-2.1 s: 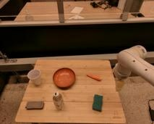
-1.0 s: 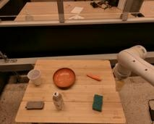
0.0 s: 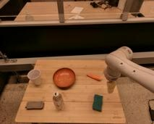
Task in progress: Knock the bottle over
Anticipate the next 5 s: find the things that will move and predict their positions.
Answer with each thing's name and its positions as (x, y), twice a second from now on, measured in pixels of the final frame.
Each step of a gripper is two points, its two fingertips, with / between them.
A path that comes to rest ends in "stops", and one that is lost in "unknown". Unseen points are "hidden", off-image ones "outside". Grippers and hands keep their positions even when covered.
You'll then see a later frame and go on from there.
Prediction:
robot's right gripper: (111, 93)/(105, 75) (104, 95)/(97, 78) (99, 98)/(92, 81) (95, 100)/(86, 83) (89, 102)/(80, 86) (84, 102)/(76, 88) (80, 101)/(73, 90) (76, 99)/(71, 92) (71, 97)/(69, 94) (64, 97)/(63, 95) (60, 97)/(59, 96)

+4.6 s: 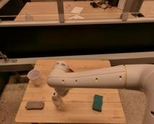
clear plastic bottle: (58, 102) (55, 102) (53, 103) (53, 103) (51, 104) (49, 105) (47, 106) (44, 107) (42, 108) (40, 108) (39, 109)
robot's right gripper: (64, 97)/(63, 96) (60, 97)/(59, 96) (58, 97)/(57, 96) (57, 97)/(56, 96) (56, 98)/(54, 97) (53, 98)/(52, 97) (51, 99)/(50, 98) (49, 100)/(48, 99) (46, 101)/(44, 100) (43, 103)/(41, 102) (41, 103)/(39, 103)

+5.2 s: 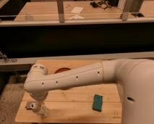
clear plastic bottle: (40, 110) (40, 110) (41, 110) (41, 111) (41, 111) (41, 112) (41, 113) hidden hidden hidden hidden
robot's right gripper: (40, 104)/(38, 103) (39, 104)/(37, 103) (39, 105)/(37, 104) (39, 106)/(37, 105) (39, 106)/(38, 105) (40, 106)/(38, 106) (40, 108)/(37, 106) (41, 108)/(38, 107) (38, 107)/(36, 105) (39, 105)/(36, 103) (39, 105)/(36, 103)

